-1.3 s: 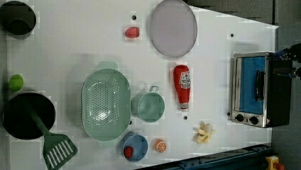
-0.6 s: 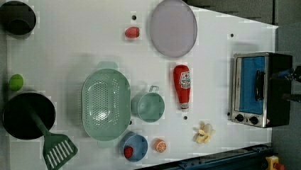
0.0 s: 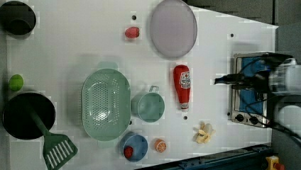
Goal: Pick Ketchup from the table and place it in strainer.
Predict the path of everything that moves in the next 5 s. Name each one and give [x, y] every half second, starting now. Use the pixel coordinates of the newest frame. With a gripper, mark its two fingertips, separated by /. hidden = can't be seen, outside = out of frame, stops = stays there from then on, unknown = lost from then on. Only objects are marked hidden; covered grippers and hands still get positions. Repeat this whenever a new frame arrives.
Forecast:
red ketchup bottle: [182, 86] [182, 86] [182, 86] [183, 85] [191, 84] [214, 84] [215, 82] [176, 94] [137, 100] [115, 103] [107, 105]
black two-finger gripper: [215, 81]/[218, 82] [196, 85]/[200, 86] [182, 88]/[186, 89] [179, 90]/[183, 91] [185, 89]/[190, 91] [208, 89]/[214, 90] [207, 88]/[213, 91] [168, 102]/[175, 104] [128, 107]/[134, 109] [109, 109]/[116, 111] [115, 103]/[122, 105]

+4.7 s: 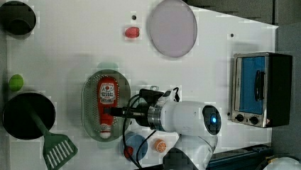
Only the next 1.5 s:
black two-finger gripper: [103, 110]/[109, 112] [124, 97]/[132, 99] [182, 73]/[196, 85] [255, 74]/[265, 96]

